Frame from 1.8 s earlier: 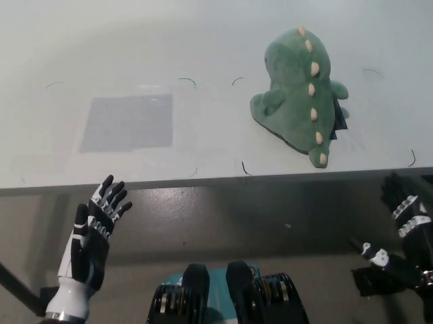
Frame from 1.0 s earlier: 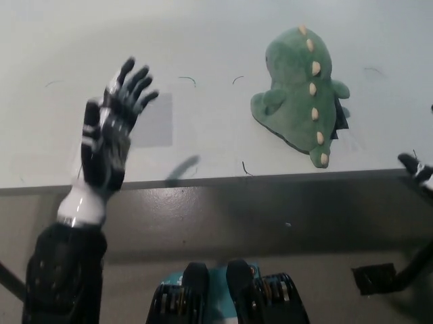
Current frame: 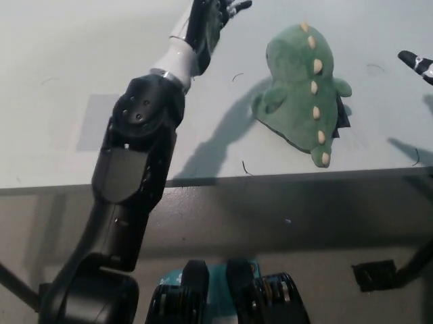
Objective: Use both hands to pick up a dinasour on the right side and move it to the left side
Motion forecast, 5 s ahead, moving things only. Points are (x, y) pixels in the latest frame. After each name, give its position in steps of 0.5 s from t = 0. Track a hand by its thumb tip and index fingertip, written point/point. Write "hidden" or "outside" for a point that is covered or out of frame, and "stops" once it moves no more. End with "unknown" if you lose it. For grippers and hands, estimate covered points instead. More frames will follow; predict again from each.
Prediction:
green plush dinosaur: (302, 94) (303, 93) (304, 92) (304, 93) (302, 93) (301, 94) (298, 88) (299, 86) (295, 88) (270, 96) (242, 104)
left hand: (206, 0)/(231, 0) (242, 0)/(255, 10) (247, 22)/(252, 41) (242, 52)/(246, 73) (239, 63)/(245, 82) (233, 63)/(243, 83) (256, 60)/(267, 80) (261, 61)/(270, 80) (260, 62)/(269, 82) (233, 73)/(244, 88) (202, 83)/(214, 94)
right hand: (399, 54)/(432, 2) (375, 75)/(415, 22) (369, 91)/(410, 37) (371, 111)/(409, 66) (363, 120)/(400, 82) (338, 122)/(372, 81) (292, 106)/(329, 78) (291, 104)/(328, 75) (285, 108)/(325, 82) (257, 115)/(298, 89) (226, 123)/(269, 95)

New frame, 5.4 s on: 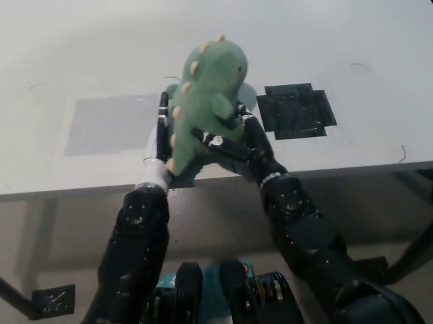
green plush dinosaur: (208, 109) (156, 116) (122, 117) (109, 124) (107, 125) (106, 127) (128, 110) (136, 103) stops
left hand: (164, 92)/(176, 99) (106, 103)/(122, 106) (65, 109)/(83, 110) (44, 114)/(65, 113) (42, 116)/(63, 114) (38, 124)/(58, 120) (13, 135)/(35, 125) (3, 142)/(26, 125) (9, 148)/(31, 126) (30, 155)/(51, 130) (52, 163)/(72, 137)
right hand: (193, 131)/(234, 99) (141, 143)/(183, 109) (108, 151)/(150, 110) (99, 171)/(137, 117) (99, 176)/(136, 120) (107, 173)/(135, 114) (153, 139)/(172, 75) (176, 129)/(193, 59) (199, 132)/(215, 58) (232, 150)/(252, 74) (270, 172)/(296, 98)

